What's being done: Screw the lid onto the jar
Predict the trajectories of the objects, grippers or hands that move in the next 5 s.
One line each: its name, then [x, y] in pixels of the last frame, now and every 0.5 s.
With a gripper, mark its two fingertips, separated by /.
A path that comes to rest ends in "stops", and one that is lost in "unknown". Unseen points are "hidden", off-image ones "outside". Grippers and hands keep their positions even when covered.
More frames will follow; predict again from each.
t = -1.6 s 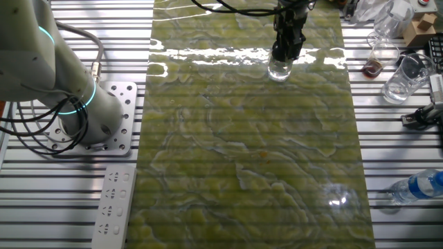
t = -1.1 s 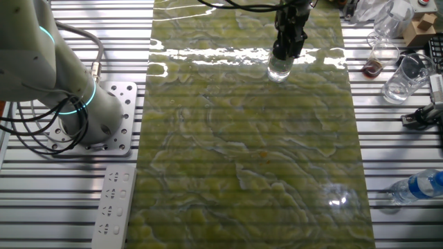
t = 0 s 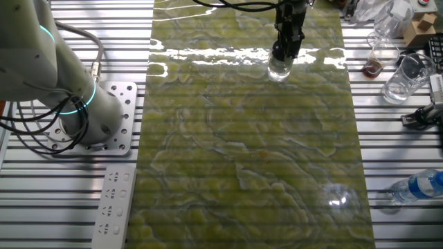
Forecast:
gripper: [281, 41]/[287, 59] [281, 42]/[287, 59] [280, 44]/[286, 62] [281, 44]/[285, 62] [282, 44]/[284, 62] [285, 44]/[282, 62] [285, 44]/[280, 62] [284, 41]/[281, 65] [281, 42]/[284, 64] [275, 43]/[283, 65] [274, 47]/[283, 62]

